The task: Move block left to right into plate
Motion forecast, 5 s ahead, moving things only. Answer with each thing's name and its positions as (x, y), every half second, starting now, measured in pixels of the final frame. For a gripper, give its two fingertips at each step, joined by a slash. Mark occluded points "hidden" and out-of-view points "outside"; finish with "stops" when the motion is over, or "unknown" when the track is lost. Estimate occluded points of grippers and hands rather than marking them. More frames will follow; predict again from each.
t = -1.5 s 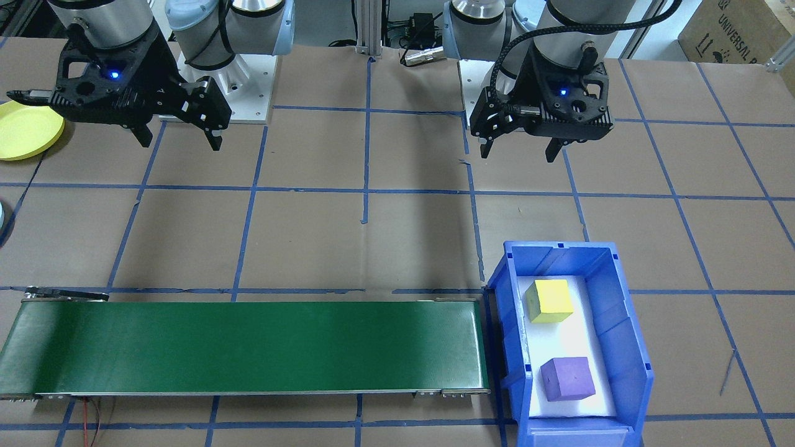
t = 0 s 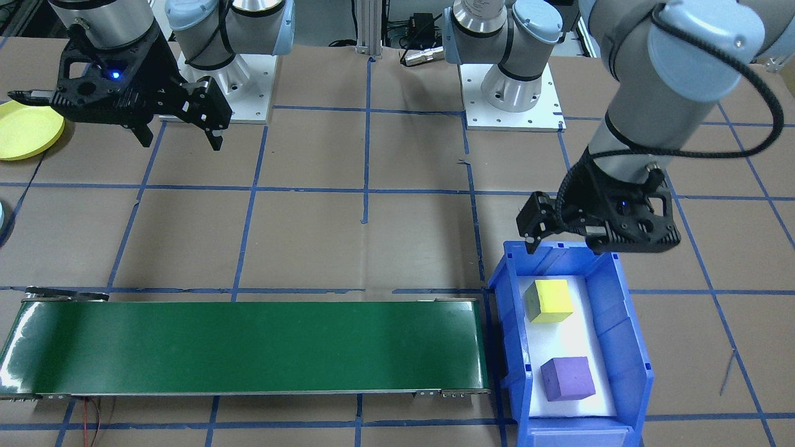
purple cube: (568, 379) (568, 379) (568, 379) (568, 379) (558, 375) (533, 367) (508, 359) (482, 352) (455, 346) (427, 340) (407, 338)
left gripper: (145, 145)/(216, 150) (146, 146)/(217, 150) (146, 146)/(217, 150) (147, 147)/(217, 150) (147, 147)/(217, 150) (147, 147)/(217, 150) (147, 147)/(217, 150) (145, 147)/(216, 151) (142, 148)/(212, 153) (138, 150)/(208, 154) (124, 163)/(192, 169)
right gripper: (530, 252)/(600, 255) (536, 309)/(601, 312) (542, 367)/(603, 369) (544, 395)/(600, 398) (532, 391)/(586, 394) (507, 378)/(562, 382) (483, 366)/(537, 370) (472, 350)/(527, 355) (485, 329)/(543, 335) (498, 308)/(559, 314) (511, 301)/(568, 306)

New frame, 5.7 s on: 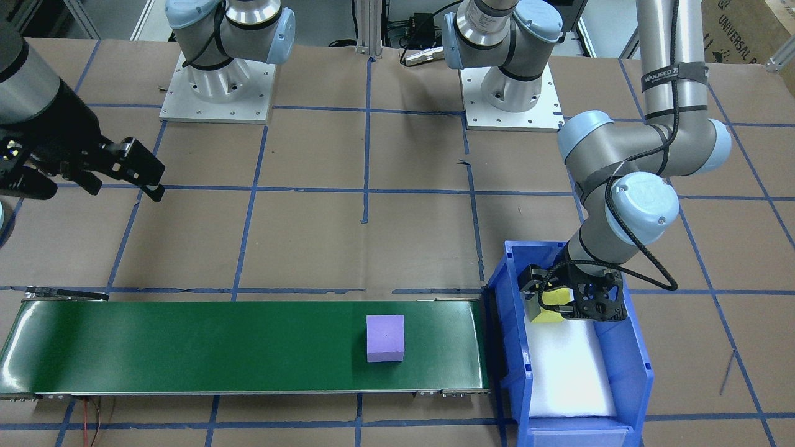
purple cube: (385, 338) (363, 338) (341, 338) (321, 339) (300, 339) (280, 339) (264, 339) (250, 339) (226, 339) (200, 339) (177, 339)
yellow cube: (549, 300) (565, 301) (550, 308) (489, 323) (463, 331) (438, 339) (421, 341) (407, 340) (383, 341) (357, 341) (335, 341)
left gripper: (94, 192)/(158, 200) (51, 239)/(113, 245) (18, 279)/(79, 284) (10, 303)/(70, 305) (18, 307)/(76, 309) (25, 312)/(82, 312) (27, 313)/(84, 313) stops
right gripper: (529, 305)/(574, 308) (543, 308)/(590, 312) (526, 314)/(577, 319) (461, 328)/(515, 332) (436, 335)/(489, 339) (411, 342)/(464, 347) (420, 293)/(479, 298) (439, 225)/(508, 230) (463, 197)/(532, 199) (488, 179)/(555, 179) (498, 171)/(564, 170)

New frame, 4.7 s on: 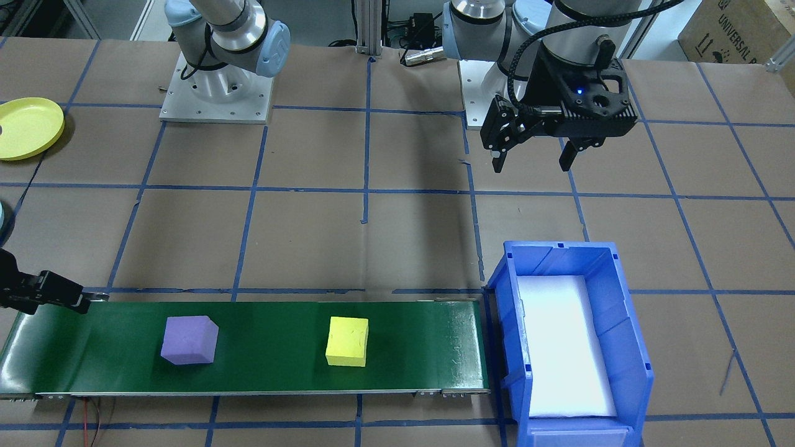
purple cube: (189, 339) (169, 339) (148, 339) (126, 339) (104, 339) (84, 340) (64, 341) (51, 341) hidden hidden hidden
yellow cube: (347, 341) (327, 341) (307, 341) (286, 341) (264, 341) (244, 341) (223, 341) (203, 342) (184, 342) (165, 343) (140, 343)
left gripper: (30, 313)/(86, 313) (34, 312)/(89, 312) (36, 313)/(90, 313) (34, 319)/(88, 318) (28, 334)/(84, 330) (23, 339)/(80, 336) (18, 342)/(77, 342) (15, 344)/(75, 345) outside outside outside

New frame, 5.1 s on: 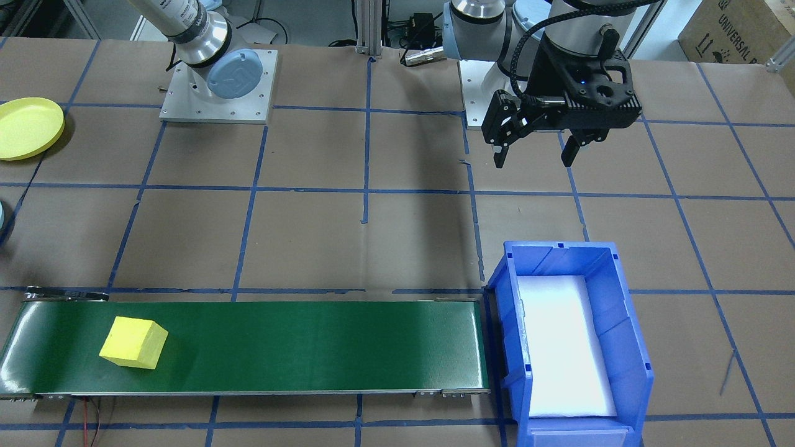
yellow cube: (133, 343) (116, 343) (99, 343) (79, 343) (56, 343) (33, 343) (22, 342) (10, 316) (1, 246) (6, 186) (11, 125)
left gripper: outside outside outside outside outside (0, 354)/(30, 358) (0, 352)/(27, 353) (0, 350)/(25, 350) outside outside (0, 117)/(16, 117)

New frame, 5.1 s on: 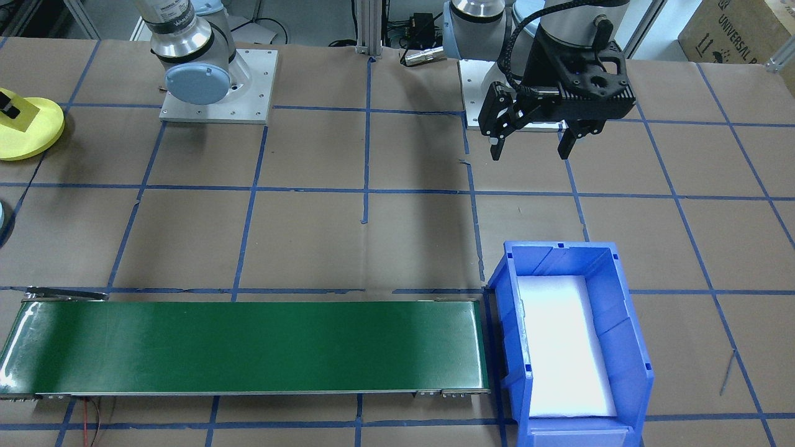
yellow cube: (12, 110) (19, 125) stops
left gripper: (0, 117)/(16, 117) (0, 127)/(12, 127) outside outside (24, 142)/(80, 146) (84, 147)/(148, 153) (144, 152)/(217, 161) (147, 158)/(222, 167) (144, 159)/(217, 168) stops

